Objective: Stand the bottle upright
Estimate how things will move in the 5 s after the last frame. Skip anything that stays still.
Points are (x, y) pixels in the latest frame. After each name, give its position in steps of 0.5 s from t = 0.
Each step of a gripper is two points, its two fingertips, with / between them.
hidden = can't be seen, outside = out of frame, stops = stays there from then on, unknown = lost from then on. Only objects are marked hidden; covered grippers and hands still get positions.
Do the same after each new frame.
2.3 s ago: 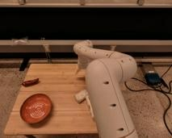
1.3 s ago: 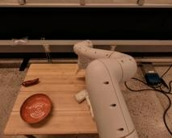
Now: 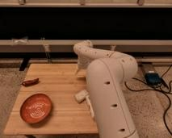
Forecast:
robot's right gripper: (90, 74)/(75, 75) (89, 77)/(73, 80) (92, 87)/(74, 92) (90, 97)/(71, 104) (92, 103)/(74, 110) (101, 106)/(82, 110) (104, 110)/(86, 115) (106, 113)/(87, 118) (103, 113)/(86, 119) (97, 114)/(89, 118) (93, 116)/(92, 116)

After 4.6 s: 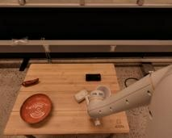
clear plastic bottle with white cap: (93, 109) (92, 109) (85, 102) (82, 93) (77, 86) (75, 83) (74, 80) (73, 78) stops
robot's right gripper: (96, 115)/(90, 117) (93, 115)/(92, 116) (86, 111)/(85, 111) (84, 100)/(83, 100) (78, 94)/(77, 94) (75, 86)/(74, 86) (74, 84)/(73, 83) (72, 86)/(71, 85) (71, 86)/(70, 86) (71, 86)/(70, 86) (74, 87)/(67, 86)

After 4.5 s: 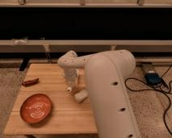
clear plastic bottle with white cap: (72, 79) (72, 79) (73, 79) (75, 80) (77, 82) (78, 82) (78, 82) (78, 82) (78, 82) (77, 82) (75, 76)
off-white sponge: (81, 96) (81, 96) (81, 96) (82, 96) (82, 96) (82, 96) (82, 96) (82, 96) (82, 96) (78, 94) (79, 95)
robot's right gripper: (71, 86)/(70, 86) (74, 87)/(67, 86) (78, 87)/(63, 85) (78, 87)/(62, 85) (78, 87)/(62, 85) (78, 87)/(63, 84) (75, 91)/(59, 88) (74, 96)/(58, 93) (75, 97)/(59, 93) (72, 96)/(64, 94) (68, 94)/(67, 94)

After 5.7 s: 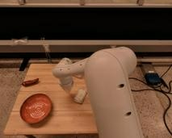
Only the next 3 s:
robot's right gripper: (68, 93)/(67, 93) (71, 93)/(64, 91) (78, 89)/(65, 82) (80, 85)/(68, 76) (79, 82)/(68, 72) (78, 77)/(69, 67) (77, 74)/(69, 64)

